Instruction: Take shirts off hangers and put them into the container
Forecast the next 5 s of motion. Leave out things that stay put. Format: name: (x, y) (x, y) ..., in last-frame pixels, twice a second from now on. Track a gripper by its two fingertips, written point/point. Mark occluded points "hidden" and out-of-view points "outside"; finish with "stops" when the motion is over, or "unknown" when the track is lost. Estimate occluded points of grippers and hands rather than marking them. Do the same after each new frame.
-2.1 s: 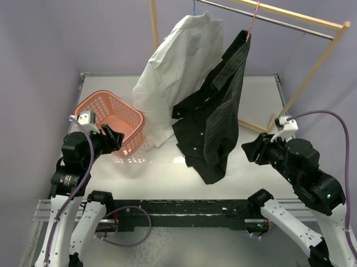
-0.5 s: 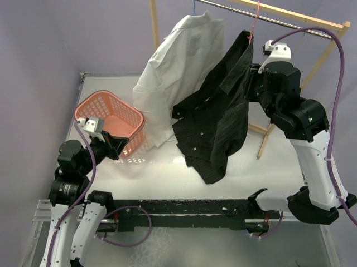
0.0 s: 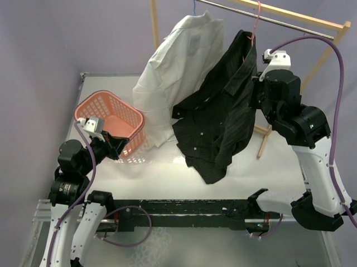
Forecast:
black pinstriped shirt: (219, 112) (222, 111) (222, 107) (223, 108) (226, 128) (218, 147) (217, 150) (217, 151) (218, 152) (218, 153) (213, 149)
pink wire hanger: (247, 58) (250, 57) (244, 50) (239, 50) (228, 81) (203, 122) (202, 129) (202, 132) (204, 134) (205, 136) (196, 126)
robot's left gripper: (128, 137)/(128, 137) (127, 136)/(130, 137) (126, 136)/(134, 139) (128, 136)/(138, 140) (128, 126)/(139, 134) (142, 98)/(153, 108) (156, 114)/(167, 126) (152, 109)/(165, 121) (163, 113)/(174, 127) (173, 113)/(175, 116) (168, 113)/(168, 113)
robot's right gripper: (253, 90)/(253, 90) (259, 82)/(259, 82) (255, 65)/(255, 65) (258, 64)/(258, 64) (253, 107)/(253, 107) (233, 138)/(233, 138) (235, 142)/(235, 142) (235, 147)/(235, 147) (237, 148)/(237, 148) (238, 153)/(238, 153) (239, 153)/(243, 151)

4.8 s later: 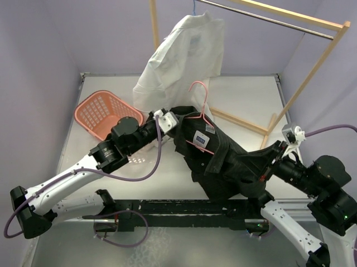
black pinstriped shirt: (218, 153) (204, 140) (203, 140) (202, 139) (202, 139) (203, 140) (203, 140) (207, 142) (214, 144) (208, 141) (197, 142)
pink wire hanger: (204, 136) (179, 106) (178, 104) (179, 104) (179, 104) (179, 105) (179, 105) (182, 110) (186, 113) (182, 109) (167, 107)
robot's left gripper: (174, 115)/(174, 115) (144, 103)/(144, 103) (143, 103)/(143, 103) (144, 104)/(144, 104) (144, 103)/(144, 103) (144, 103)/(144, 103) (144, 104)/(144, 104) (147, 105)/(147, 105) (155, 110)/(155, 110) (149, 108)/(149, 108) (131, 102)/(131, 102)
robot's right gripper: (237, 153)/(237, 153) (246, 147)/(259, 143) (223, 138)/(233, 134) (190, 140)/(201, 133) (191, 137)/(204, 133) (188, 139)/(198, 137) (197, 133)/(198, 133) (248, 115)/(248, 115) (269, 110)/(269, 110) (248, 106)/(248, 106) (251, 112)/(251, 112)

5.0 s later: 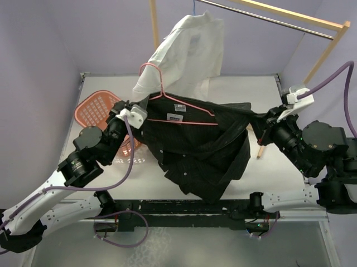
black pinstriped shirt: (196, 142) (180, 142) (171, 141) (166, 140) (160, 142) (160, 142) (160, 142) (172, 144) (185, 147) (187, 150) (184, 158)
pink wire hanger: (166, 107) (150, 107) (140, 107) (135, 106) (135, 104) (136, 104) (136, 106) (142, 117) (149, 130) (150, 139) (151, 143)
robot's left gripper: (129, 101)/(129, 101) (108, 101)/(108, 101) (95, 106)/(95, 106) (93, 108)/(93, 108) (93, 112)/(93, 112) (93, 112)/(93, 112) (96, 115)/(96, 115) (106, 123)/(106, 123) (112, 136)/(112, 136) (118, 146)/(118, 146) (117, 152)/(117, 152)
robot's right gripper: (250, 113)/(250, 113) (239, 107)/(239, 107) (236, 95)/(236, 95) (222, 106)/(235, 101) (194, 151)/(205, 141) (176, 160)/(189, 149) (186, 144)/(186, 144) (241, 112)/(241, 112) (229, 102)/(229, 102) (227, 96)/(227, 96) (239, 110)/(239, 110)

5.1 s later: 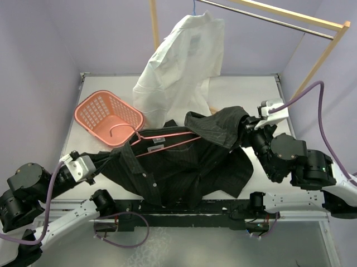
black pinstriped shirt: (183, 160) (177, 165) (176, 170) (175, 172) (176, 172) (176, 172) (176, 172) (175, 172) (173, 171) (177, 172) (177, 172)
pink wire hanger: (151, 144) (158, 144) (160, 146) (172, 152) (173, 154) (174, 158) (172, 161) (175, 157) (195, 136) (220, 113) (215, 105)
robot's left gripper: (117, 153)/(117, 153) (122, 152)/(122, 152) (122, 154)/(122, 154) (132, 158)/(132, 158) (133, 160)/(133, 160) (134, 163)/(134, 163) (134, 164)/(134, 164) (132, 156)/(133, 159) (141, 134)/(147, 140) (117, 131)/(125, 135) (123, 136)/(130, 140)
robot's right gripper: (236, 117)/(242, 116) (207, 146)/(220, 138) (219, 147)/(228, 137) (196, 164)/(203, 151) (208, 161)/(212, 146) (207, 162)/(210, 147) (202, 159)/(203, 155) (203, 160)/(203, 160) (222, 150)/(222, 150) (248, 134)/(248, 134) (231, 122)/(231, 122)

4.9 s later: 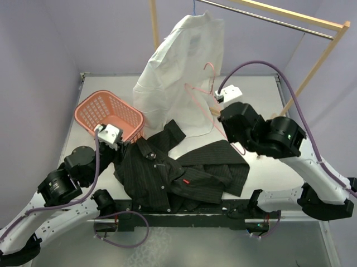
black pinstriped shirt: (177, 172) (177, 172) (177, 172) (177, 172) (177, 172) (177, 172) (177, 172) (177, 172) (178, 172) (187, 170) (192, 160)
pink wire hanger: (213, 109) (229, 81) (249, 71) (267, 61) (273, 58) (275, 61) (277, 57) (274, 59) (271, 58) stops
robot's left gripper: (124, 137)/(130, 140) (124, 138)/(131, 141) (125, 138)/(132, 141) (125, 138)/(132, 141) (125, 138)/(132, 141) (125, 138)/(138, 145) (140, 143)/(158, 152) (150, 162)/(168, 165) (165, 174)/(184, 178) (183, 172)/(188, 173) (190, 158)/(190, 158)
robot's right gripper: (229, 125)/(229, 125) (240, 101)/(240, 101) (254, 92)/(254, 92) (272, 85)/(272, 85) (276, 82)/(276, 82) (262, 90)/(280, 90) (245, 123)/(266, 121) (236, 139)/(254, 136) (236, 139)/(253, 136) (238, 141)/(256, 138) (239, 141)/(257, 139)

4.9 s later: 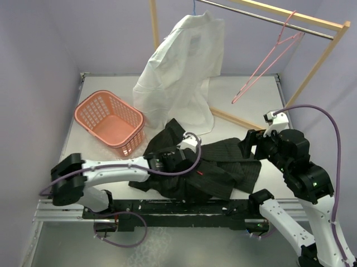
black pinstriped shirt: (197, 167) (154, 118) (130, 76) (108, 86) (104, 97) (112, 107) (119, 114) (123, 117) (124, 120) stops
robot's left gripper: (191, 166)/(191, 166) (147, 96)/(147, 96) (108, 28)/(108, 28) (64, 35)/(64, 35) (95, 25)/(95, 25) (82, 67)/(82, 67) (104, 106)/(104, 106) (115, 129)/(116, 129) (112, 136)/(117, 134) (99, 117)/(114, 113) (105, 101)/(119, 98)
robot's right gripper: (239, 141)/(257, 139) (239, 141)/(256, 138) (233, 138)/(249, 136) (226, 138)/(241, 135) (224, 137)/(238, 134) (223, 140)/(237, 137) (222, 141)/(236, 138) (217, 143)/(229, 139) stops

